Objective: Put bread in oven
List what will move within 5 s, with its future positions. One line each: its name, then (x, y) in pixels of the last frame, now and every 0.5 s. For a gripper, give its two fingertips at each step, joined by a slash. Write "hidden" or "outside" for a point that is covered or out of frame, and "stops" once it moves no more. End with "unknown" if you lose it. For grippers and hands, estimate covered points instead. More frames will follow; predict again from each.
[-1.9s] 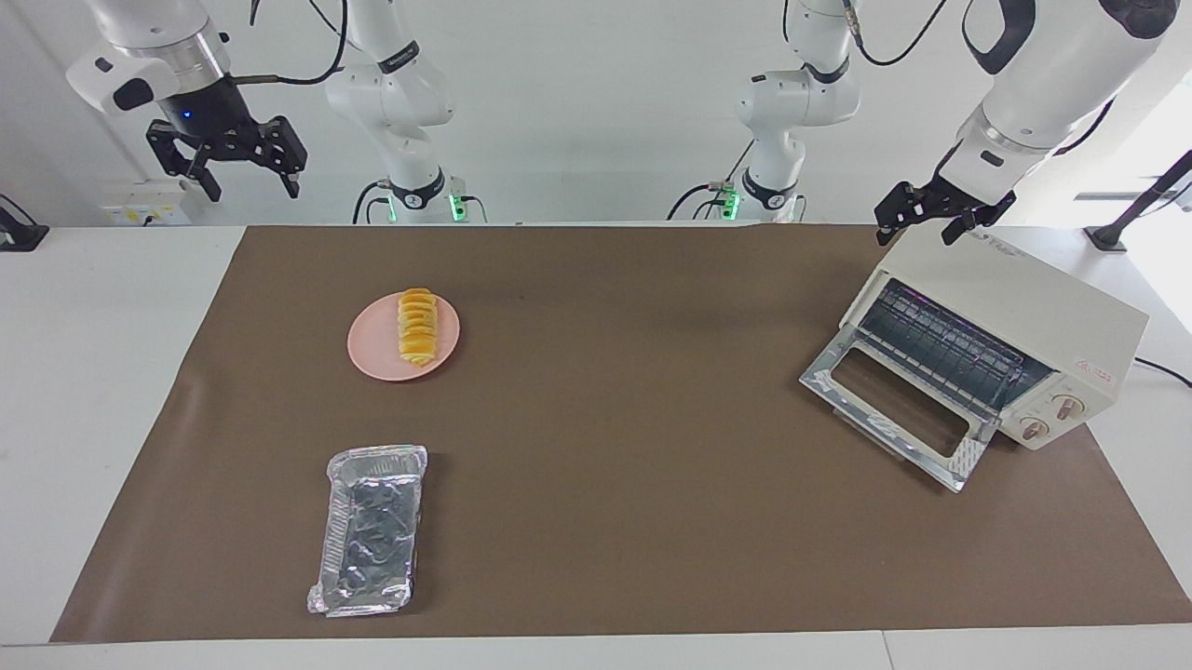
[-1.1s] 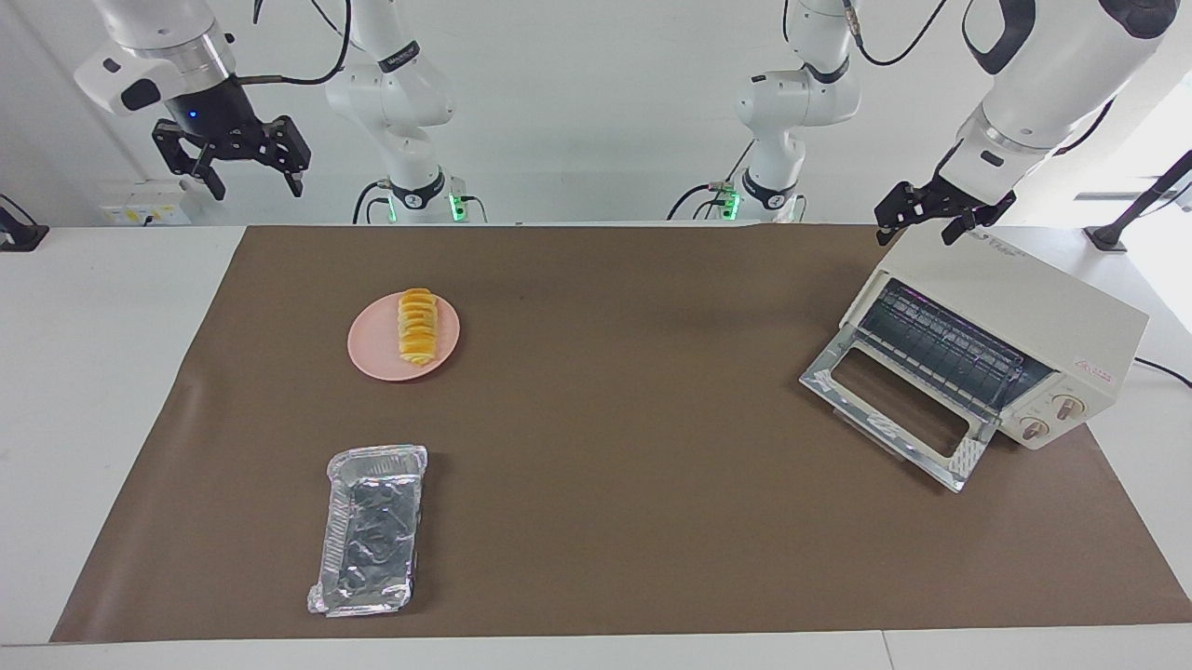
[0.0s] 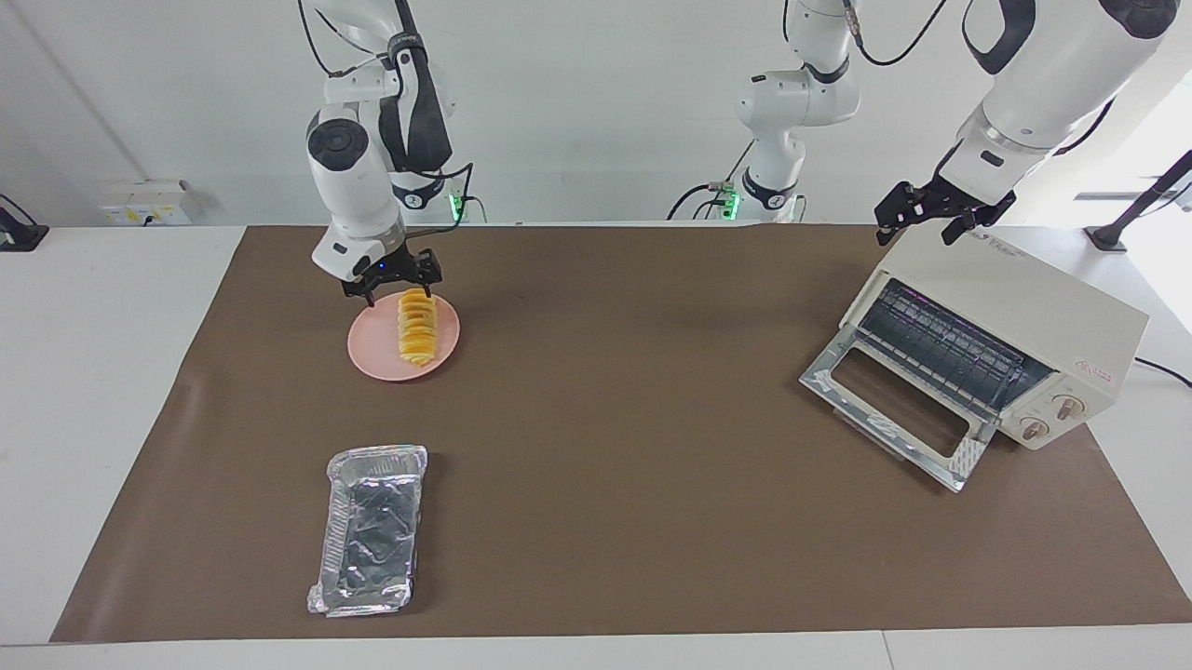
yellow ridged bread: (417, 326) (417, 326) (417, 326) (417, 326) (416, 324) (387, 346) (354, 410) (353, 474) (353, 500) (366, 526) (376, 546)
robot's right gripper: (374, 305)/(425, 296) (384, 330)/(433, 321) (388, 343)/(436, 332) (396, 346)/(431, 339) (409, 343)/(417, 341) (370, 346)/(377, 345) (344, 426)/(352, 424) (344, 502)/(352, 501) (336, 526)/(345, 525) (347, 558)/(355, 556) (355, 565)/(377, 561)

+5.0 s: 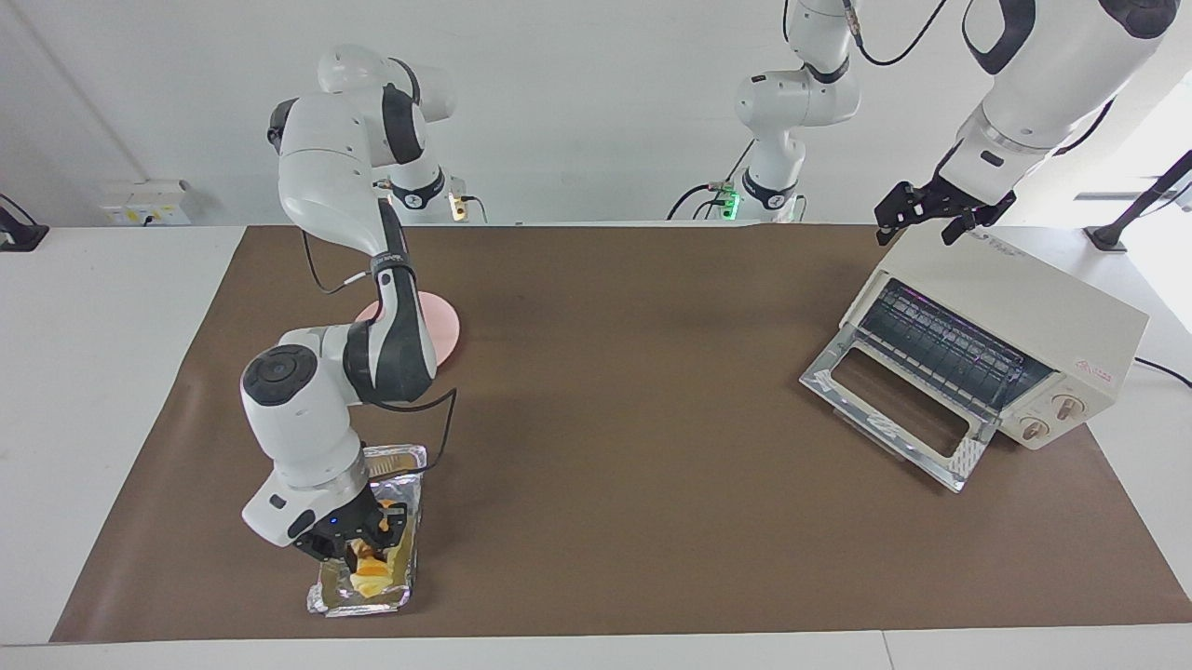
yellow ridged bread: (376, 547) (381, 551) (382, 551) (382, 551) (382, 551) (383, 545) (425, 495) (576, 439) (657, 422) (675, 413) (676, 409)
aluminium foil tray: (371, 530) (371, 530) (371, 530) (371, 530) (371, 530) (372, 526) (414, 476) (569, 419) (652, 403) (670, 396) (670, 393)
robot's right gripper: (352, 566)/(379, 560) (327, 550)/(391, 538) (274, 542)/(343, 529) (288, 548)/(353, 534) (311, 536)/(343, 529) (328, 533)/(329, 533) (357, 481)/(358, 480) (536, 408)/(537, 408) (626, 403)/(627, 403) (632, 394)/(633, 394) (596, 382)/(635, 380)

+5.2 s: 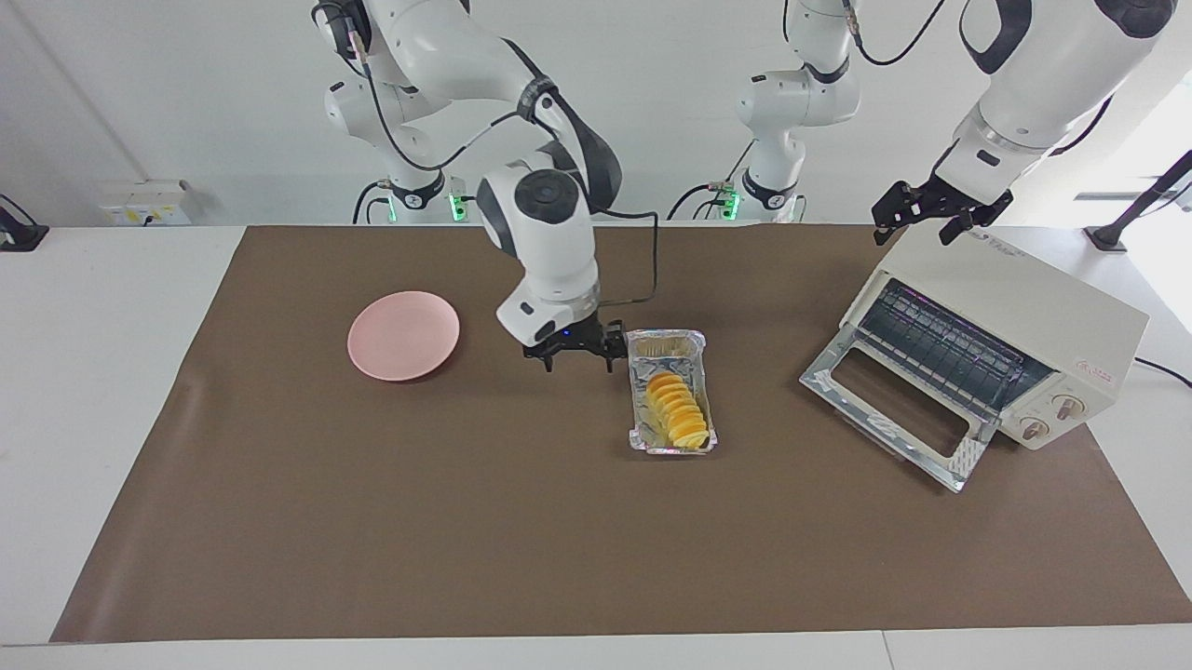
yellow ridged bread: (676, 409) (676, 409) (676, 409) (676, 409) (676, 409) (744, 408) (843, 406) (930, 393) (968, 367) (967, 358) (957, 354)
aluminium foil tray: (670, 393) (670, 393) (670, 393) (670, 393) (670, 393) (732, 392) (821, 391) (908, 381) (951, 359) (951, 351) (942, 346)
robot's left gripper: (883, 240)/(944, 239) (735, 277)/(796, 277) (603, 367)/(656, 363) (601, 394)/(649, 387) (627, 398)/(633, 396) (679, 397)/(680, 397) (832, 405)/(832, 404) (900, 402)/(900, 401) (930, 384)/(931, 383) (926, 369)/(926, 368) (915, 364)/(916, 363)
robot's right gripper: (556, 371)/(611, 371) (409, 334)/(473, 329) (301, 286)/(369, 276) (265, 239)/(335, 233) (257, 235)/(328, 230) stops

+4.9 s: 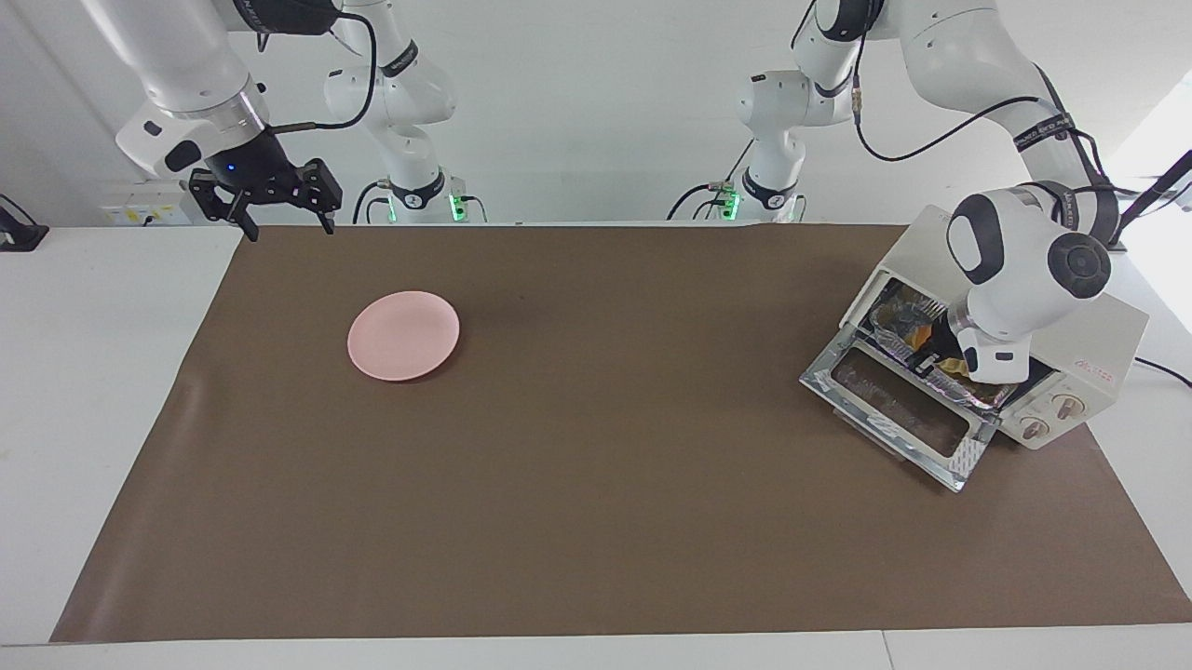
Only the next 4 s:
robot's left gripper: (915, 364)/(916, 363) (914, 363)/(915, 362) (919, 362)/(920, 362) (926, 376)/(942, 358) (941, 391)/(977, 355) (942, 336)/(995, 315) (922, 245)/(985, 241) (908, 241)/(971, 238) (905, 241)/(966, 238)

